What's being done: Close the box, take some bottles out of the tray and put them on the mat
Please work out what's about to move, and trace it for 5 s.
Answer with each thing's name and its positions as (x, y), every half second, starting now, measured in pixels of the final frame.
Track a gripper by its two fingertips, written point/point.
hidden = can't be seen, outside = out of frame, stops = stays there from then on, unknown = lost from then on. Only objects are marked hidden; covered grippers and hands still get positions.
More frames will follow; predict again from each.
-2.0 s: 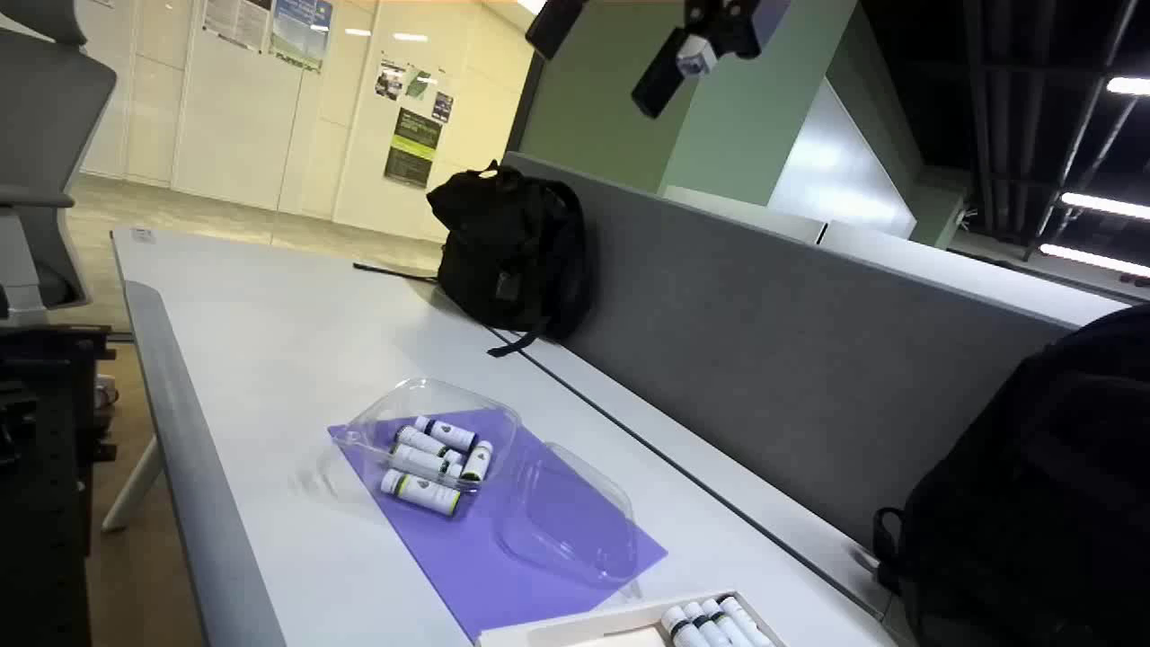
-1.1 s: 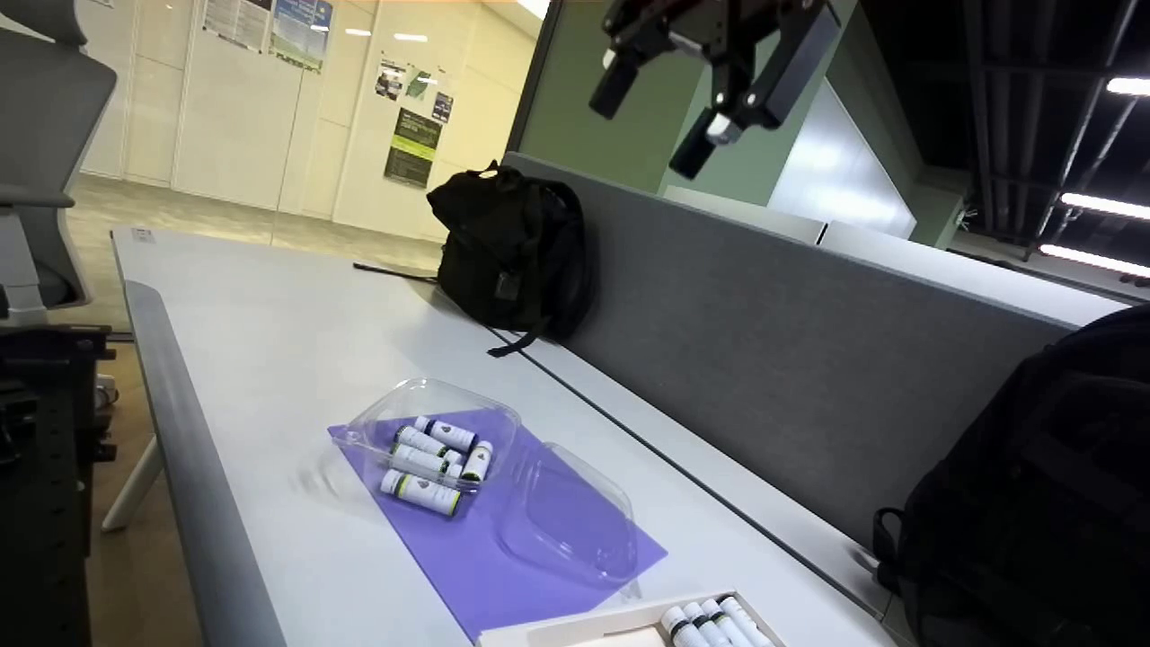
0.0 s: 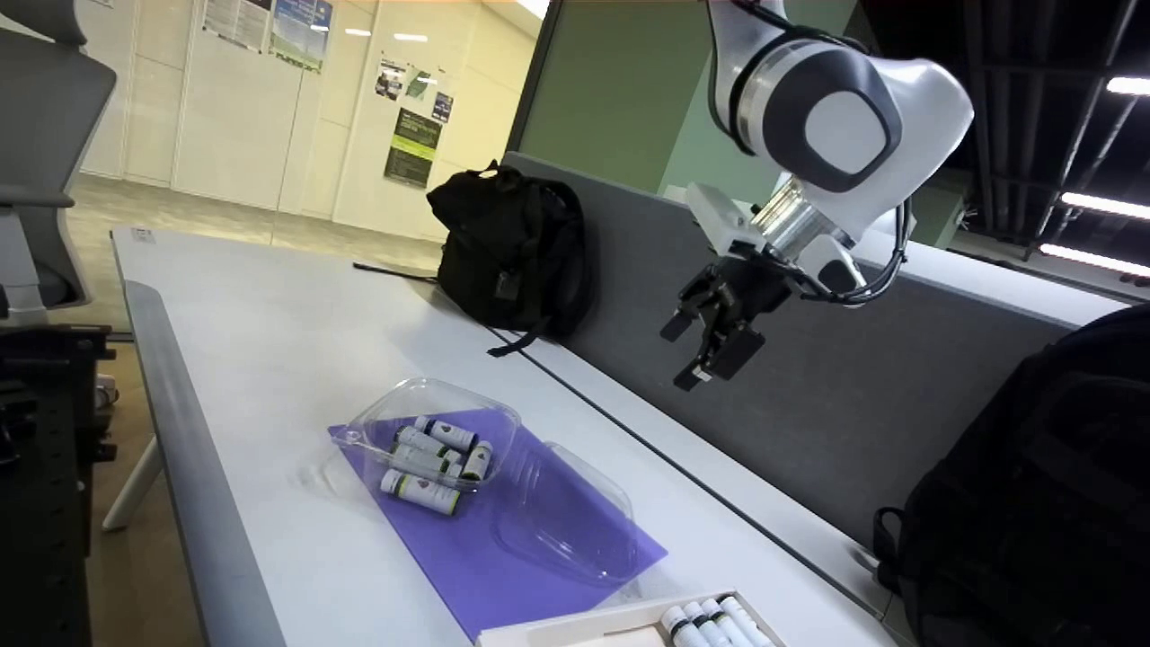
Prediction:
gripper: (680, 388)/(666, 343) (678, 398)/(661, 356) (680, 404)/(661, 363) (672, 424)/(646, 390) (640, 445)/(609, 426) (633, 476)/(595, 464) (633, 492)/(592, 482) (635, 494)/(594, 485) (634, 493)/(593, 485) (639, 487)/(594, 486) (642, 488)/(594, 493)

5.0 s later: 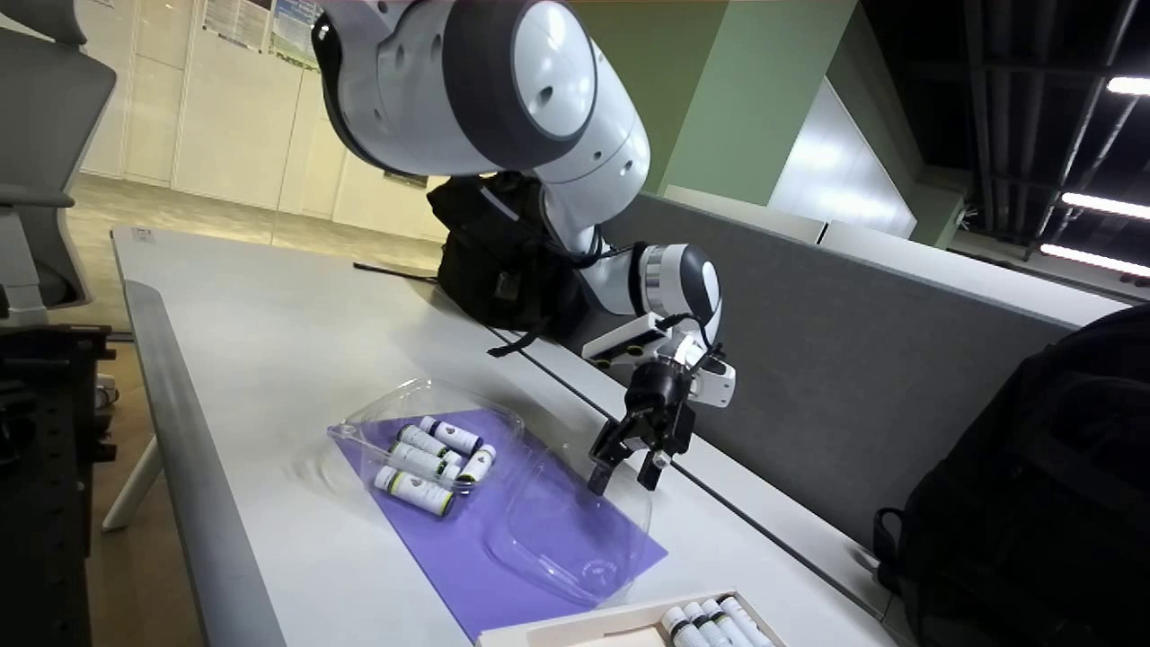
clear plastic clamshell box: (496, 487) (500, 482) (500, 458) (494, 446) (483, 425) (458, 419) (441, 415) (426, 416) (414, 431) stops
gripper: (642, 488)/(594, 493) (650, 451)/(599, 464) (640, 417)/(588, 435) (615, 403)/(565, 419) (595, 353)/(546, 373) (593, 328)/(544, 350) (573, 319)/(523, 341) (535, 303)/(483, 323) (508, 303)/(453, 320) (545, 317)/(493, 326) (697, 351)/(635, 338)

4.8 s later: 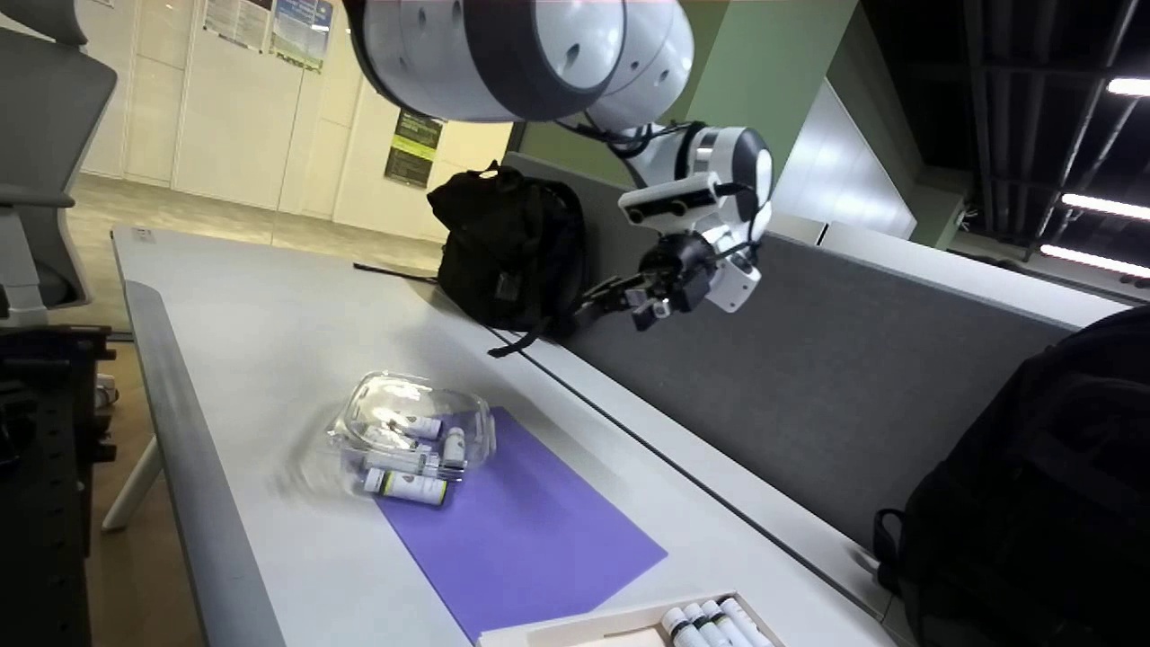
gripper: (632, 327)/(576, 326) (771, 376)/(703, 348) (763, 381)/(695, 350) (782, 444)/(728, 398) (820, 419)/(767, 371) (824, 415)/(769, 367) (837, 419)/(777, 367) (949, 379)/(861, 318) (1067, 220)/(952, 163) (978, 136)/(905, 52) (939, 192)/(873, 111)

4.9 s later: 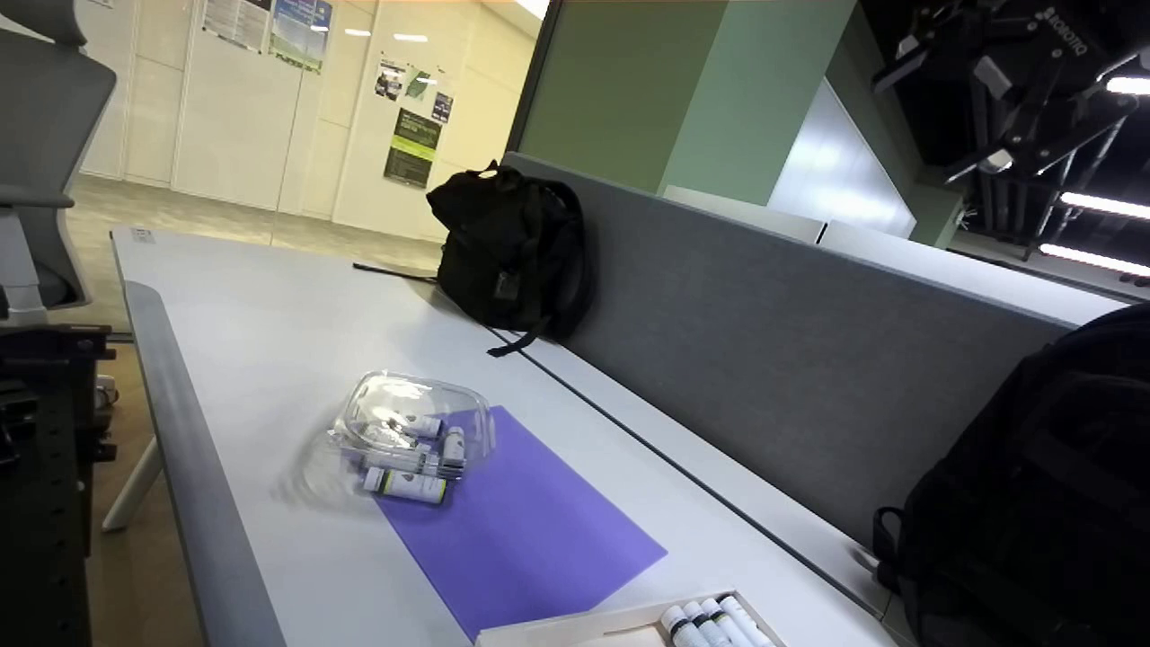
gripper: (938, 183)/(873, 99) (959, 241)/(879, 172) (1007, 271)/(916, 197) (1012, 281)/(920, 206) (1013, 282)/(923, 206) (1020, 276)/(938, 191) (1041, 286)/(973, 187) (1038, 288)/(971, 189) (957, 366)/(913, 268) (895, 498)/(870, 405) (869, 583)/(847, 499)

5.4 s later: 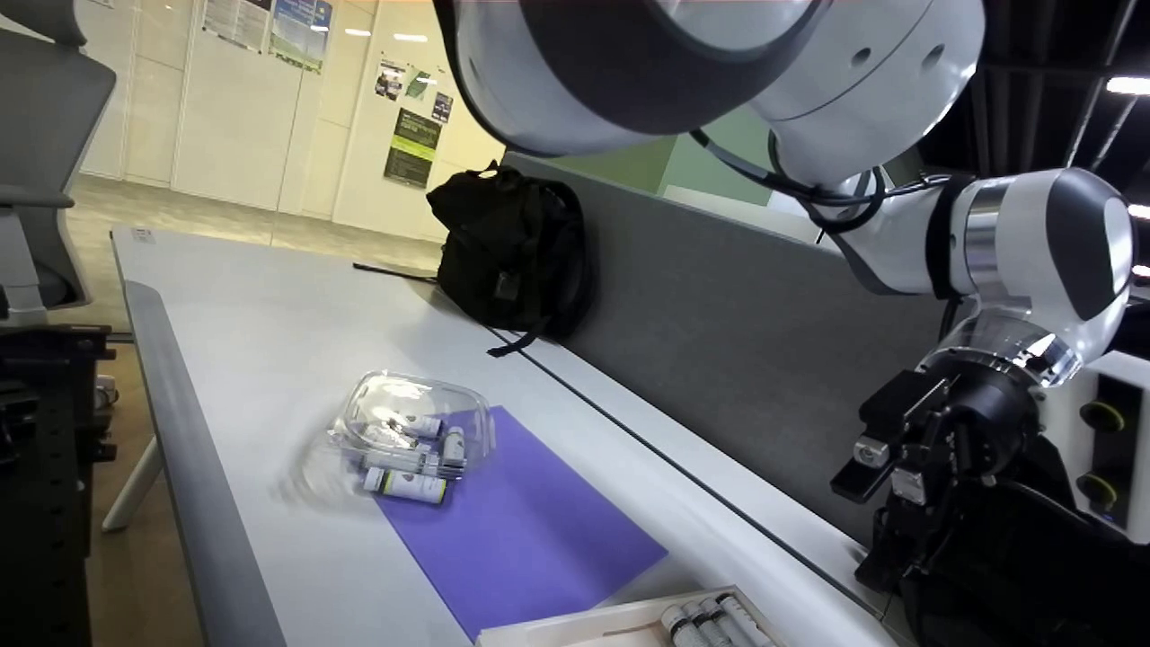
wooden tray: (638, 631) (638, 631) (638, 631) (638, 631) (638, 631) (658, 630) (691, 629) (717, 628) (725, 626) stops
white bottle with dark green band: (686, 633) (686, 633) (686, 633) (686, 633) (686, 633) (703, 631) (731, 628) (751, 625) (756, 624) stops
white bottle with black band: (710, 629) (710, 629) (710, 629) (710, 629) (710, 629) (726, 628) (753, 626) (773, 623) (777, 621) stops
gripper: (866, 586)/(845, 505) (796, 618)/(774, 564) (787, 626)/(760, 594) (766, 620)/(740, 579) (750, 631)/(723, 583) outside/(706, 606) outside/(737, 624) outside/(750, 629) (785, 645)/(738, 617) (780, 637)/(731, 608) (780, 637)/(731, 608)

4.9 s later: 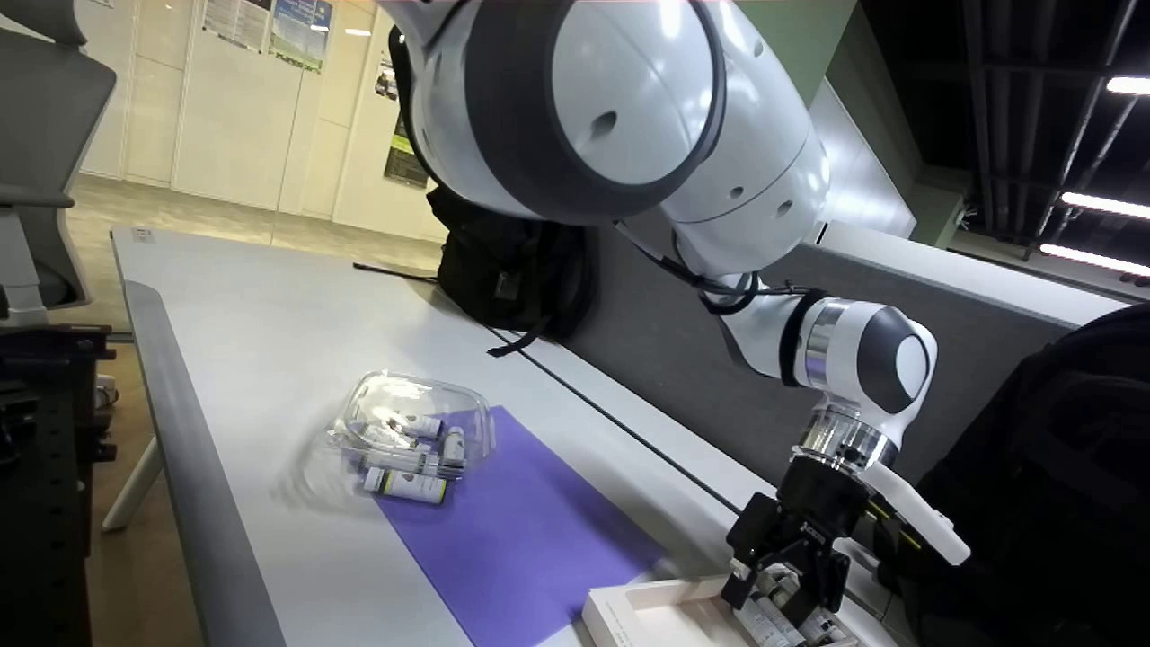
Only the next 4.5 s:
wooden tray: (728, 624) (749, 620) (773, 615) (773, 615) (774, 615) (774, 614) (773, 613) (772, 613) (757, 616) (755, 616)
white bottle with dark green band: (756, 620) (765, 610) (792, 597) (794, 597) (796, 597) (790, 597) (783, 597) (775, 597) (757, 597) (745, 555)
white bottle with black band: (776, 616) (783, 607) (807, 593) (808, 593) (808, 593) (802, 593) (795, 592) (788, 591) (770, 591) (759, 550)
gripper: (780, 637)/(731, 608) (791, 629)/(742, 612) (802, 618)/(765, 617) (801, 615)/(771, 617) (797, 614)/(770, 618) (799, 612)/(766, 622) (795, 611)/(760, 629) (763, 620)/(750, 627) (732, 634)/(732, 635) (731, 595)/(731, 595)

